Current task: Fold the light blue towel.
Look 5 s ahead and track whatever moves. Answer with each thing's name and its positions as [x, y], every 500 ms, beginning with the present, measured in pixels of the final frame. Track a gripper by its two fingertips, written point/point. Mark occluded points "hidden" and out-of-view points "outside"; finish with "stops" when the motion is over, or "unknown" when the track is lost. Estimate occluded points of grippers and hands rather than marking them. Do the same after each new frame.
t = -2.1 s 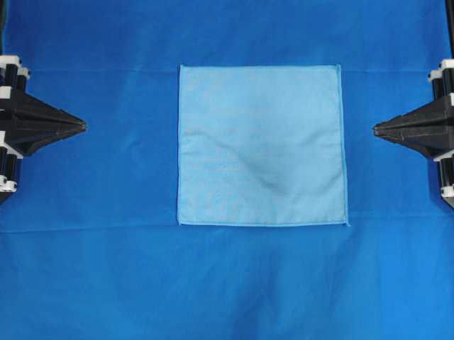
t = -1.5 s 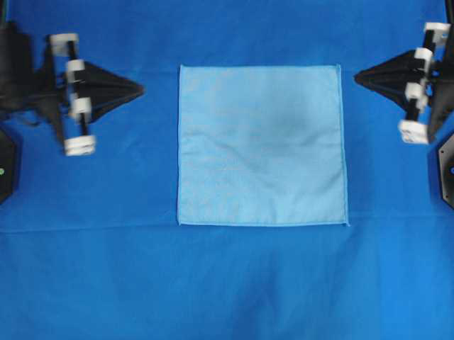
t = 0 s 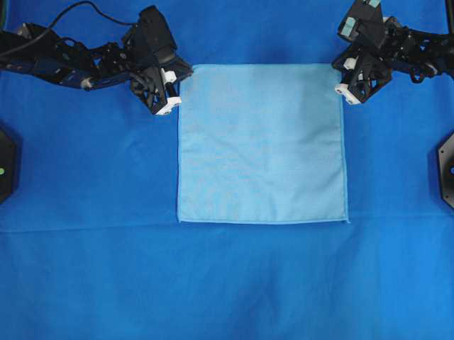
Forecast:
light blue towel: [262, 144] [263, 141] [263, 139] [264, 154] [264, 172] [265, 178] [264, 180] [264, 181] [264, 181] [264, 180] [264, 176]
robot's left gripper: [189, 66]/[192, 72] [190, 66]/[192, 70] [192, 60]/[194, 65] [193, 110]/[194, 116] [195, 194]/[194, 200] [194, 205]/[193, 211] [195, 191]/[192, 216] [195, 154]/[193, 192] [194, 129]/[196, 163] [193, 129]/[195, 161] [189, 140]/[189, 146]
robot's right gripper: [332, 66]/[339, 56] [333, 60]/[340, 50] [336, 49]/[344, 39] [343, 99]/[349, 88] [346, 178]/[349, 166] [342, 201]/[344, 189] [336, 212]/[342, 181] [336, 184]/[345, 144] [329, 156]/[343, 121] [327, 153]/[341, 120] [332, 143]/[336, 131]

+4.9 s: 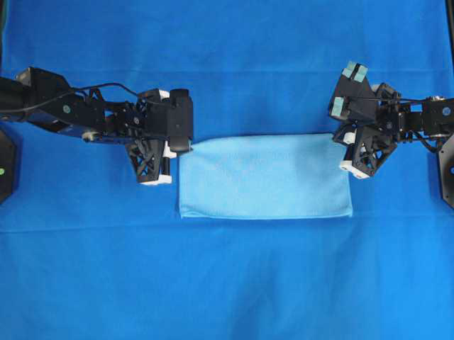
light blue towel: [265, 177] [260, 164] [273, 116] [271, 121] [280, 129] [269, 134] [284, 136] [321, 135] [291, 136] [271, 136] [263, 139]
robot's left gripper: [189, 142]/[189, 148] [189, 129]/[190, 134] [190, 114]/[190, 121] [188, 111]/[188, 118] [220, 183]/[218, 191] [265, 206]/[264, 214] [306, 212]/[305, 219] [355, 212]/[354, 219] [278, 211]/[278, 217] [243, 209]/[243, 215] [248, 195]/[245, 228]
robot's right gripper: [332, 142]/[336, 131] [336, 128]/[341, 117] [364, 99]/[370, 86] [364, 99]/[370, 86] [327, 55]/[335, 42] [272, 31]/[279, 17] [299, 32]/[306, 19] [326, 40]/[334, 27] [264, 48]/[270, 35] [244, 49]/[249, 36] [237, 65]/[254, 25]

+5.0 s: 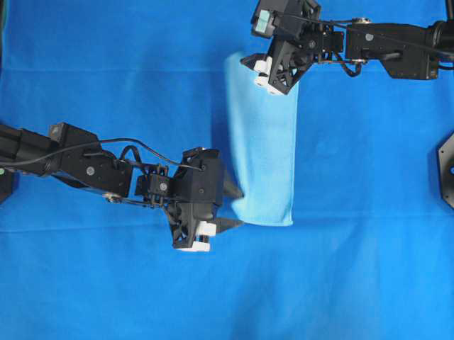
light blue towel: [263, 139] [253, 142] [253, 142] [253, 142] [253, 142] [253, 142] [253, 142] [254, 138] [255, 133] [258, 115] [261, 112]
robot's left gripper: [248, 195]/[245, 229] [230, 181]/[226, 228] [203, 134]/[200, 184] [166, 95]/[170, 145] [171, 95]/[175, 144] [211, 53]/[224, 94] [219, 35]/[236, 70] [220, 51]/[226, 63] [222, 55]/[225, 61] [228, 24]/[230, 31] [229, 21]/[231, 28]
robot's right gripper: [237, 65]/[254, 25] [245, 67]/[261, 30] [285, 104]/[297, 61] [326, 118]/[337, 74] [325, 116]/[337, 73] [297, 82]/[314, 46] [283, 80]/[299, 48] [287, 72]/[293, 60] [289, 70]/[296, 59] [296, 42]/[304, 30] [299, 35]/[307, 23]

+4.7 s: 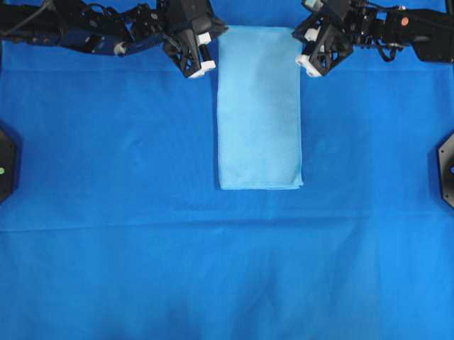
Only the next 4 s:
light blue towel: [260, 108] [262, 115] [262, 134] [261, 147] [261, 149] stops
robot's left gripper: [228, 21]/[230, 28] [231, 35]/[233, 42] [221, 107]/[222, 115] [219, 170]/[219, 177] [219, 180]/[218, 187] [220, 166]/[218, 196] [202, 154]/[199, 187] [134, 138]/[130, 175] [86, 131]/[82, 166]
robot's right gripper: [296, 39]/[304, 27] [303, 43]/[312, 30] [311, 103]/[318, 89] [309, 159]/[315, 145] [301, 174]/[307, 161] [290, 192]/[302, 156] [295, 182]/[306, 139] [363, 141]/[373, 92] [385, 149]/[393, 105]

